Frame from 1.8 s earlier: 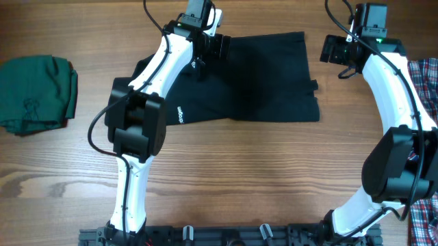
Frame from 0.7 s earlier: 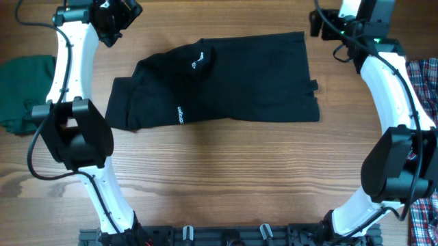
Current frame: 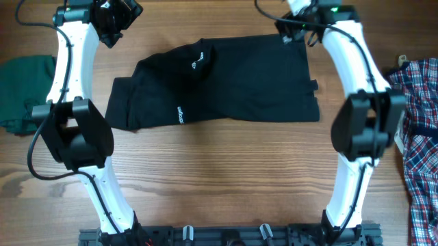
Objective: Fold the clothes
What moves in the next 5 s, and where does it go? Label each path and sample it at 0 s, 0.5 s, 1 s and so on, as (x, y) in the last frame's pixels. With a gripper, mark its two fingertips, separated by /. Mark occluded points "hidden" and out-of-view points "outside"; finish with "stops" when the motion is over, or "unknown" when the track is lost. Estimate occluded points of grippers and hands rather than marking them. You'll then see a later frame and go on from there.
robot's right gripper: (279, 26)/(306, 6) (272, 48)/(295, 32) (275, 45)/(299, 31) (280, 39)/(296, 30) (282, 41)/(305, 29) (278, 43)/(303, 30) (281, 46)/(303, 39) (290, 37)/(293, 36) (292, 29)/(292, 29) (292, 44)/(293, 44) (291, 35)/(291, 35)

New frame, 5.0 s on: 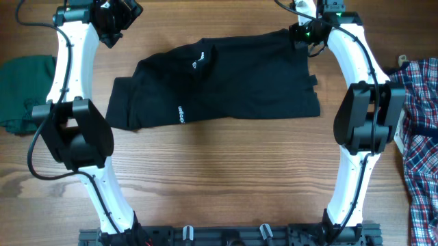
black shirt with white lettering: (221, 81) (221, 81) (221, 81) (221, 81) (221, 81) (221, 81) (220, 82) (219, 85) (218, 88) (217, 91) (216, 94)
robot's left gripper: (121, 32)/(142, 10) (135, 47)/(163, 34) (157, 35)/(186, 41) (157, 56)/(173, 59) (164, 55)/(164, 55) (161, 56)/(161, 56) (160, 59)/(161, 59) (155, 66)/(155, 66) (151, 63)/(151, 63) (157, 74)/(157, 74) (157, 98)/(157, 98)
robot's right gripper: (291, 35)/(291, 35) (282, 33)/(283, 33) (282, 34)/(283, 33) (282, 34)/(283, 33) (282, 33)/(283, 33) (283, 39)/(283, 39) (294, 44)/(294, 44) (295, 51)/(296, 51) (296, 60)/(296, 60) (297, 73)/(297, 73) (298, 83)/(298, 83)

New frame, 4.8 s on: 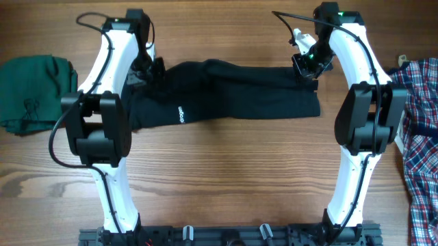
black shirt with white lettering: (216, 93) (216, 95) (218, 95) (224, 94) stops
robot's left gripper: (156, 87)/(157, 87) (155, 97)/(156, 97) (146, 99)/(157, 97) (147, 62)/(161, 59) (176, 84)/(188, 82) (181, 113)/(181, 113) (200, 45)/(213, 46) (207, 61)/(221, 64) (217, 67)/(229, 75) (218, 63)/(226, 70) (216, 66)/(224, 73)
robot's right gripper: (297, 78)/(298, 78) (297, 92)/(297, 92) (290, 91)/(303, 89) (286, 81)/(313, 75) (276, 62)/(302, 56) (279, 71)/(305, 67) stops

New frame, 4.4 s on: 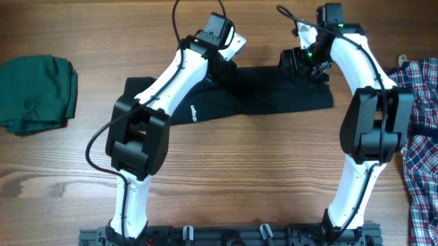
black shirt with white lettering: (225, 94) (225, 94) (225, 94) (225, 94) (225, 94) (225, 94) (226, 94) (226, 95) (229, 95) (234, 94) (236, 94)
robot's left gripper: (219, 64)/(228, 71) (216, 63)/(225, 70) (219, 71)/(220, 72) (216, 92)/(216, 92) (232, 100)/(237, 105) (196, 80)/(203, 80) (199, 103)/(203, 103) (193, 81)/(202, 81) (191, 93)/(199, 92) (190, 93)/(200, 92) (168, 75)/(178, 73)
robot's right gripper: (280, 68)/(307, 64) (280, 69)/(307, 64) (280, 68)/(307, 64) (280, 68)/(307, 64) (280, 68)/(307, 64) (280, 69)/(307, 64) (280, 68)/(307, 64) (290, 67)/(321, 66) (295, 79)/(321, 78) (331, 78)/(361, 81) (349, 74)/(382, 75)

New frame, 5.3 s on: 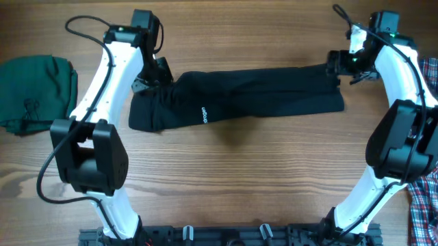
black shirt with white lettering: (235, 94) (233, 93) (224, 87) (221, 87) (220, 86) (224, 87) stops
robot's left gripper: (152, 91)/(165, 87) (159, 97)/(167, 94) (146, 78)/(156, 75) (145, 80)/(155, 77) (132, 57)/(145, 53) (170, 59)/(181, 60) (169, 85)/(178, 86) (163, 95)/(173, 95) (123, 74)/(137, 72) (163, 79)/(175, 77) (158, 73)/(176, 71)
robot's right gripper: (326, 69)/(357, 71) (302, 70)/(330, 71) (293, 77)/(314, 76) (294, 87)/(309, 86) (298, 82)/(316, 79) (298, 82)/(316, 80) (298, 82)/(316, 80) (297, 82)/(317, 80) (298, 82)/(320, 80) (298, 82)/(320, 79) (314, 57)/(345, 57)

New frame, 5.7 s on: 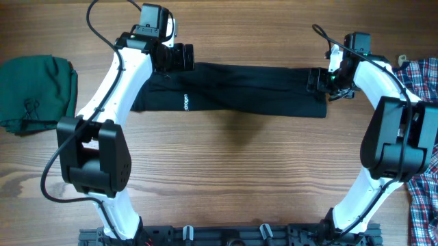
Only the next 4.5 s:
black shirt with white lettering: (223, 90) (223, 90) (223, 90) (227, 89) (235, 87) (244, 86) (248, 85) (245, 85) stops
robot's left gripper: (164, 63)/(193, 61) (163, 63)/(193, 61) (163, 62)/(193, 61) (155, 61)/(187, 59) (150, 62)/(181, 57) (132, 63)/(163, 56) stops
robot's right gripper: (306, 87)/(333, 91) (301, 85)/(327, 89) (303, 87)/(320, 89) (310, 88)/(312, 88) (360, 74)/(363, 75) (346, 57)/(349, 57) (278, 57)/(281, 57) (257, 67)/(281, 64) (277, 79)/(277, 79) (262, 67)/(262, 67)

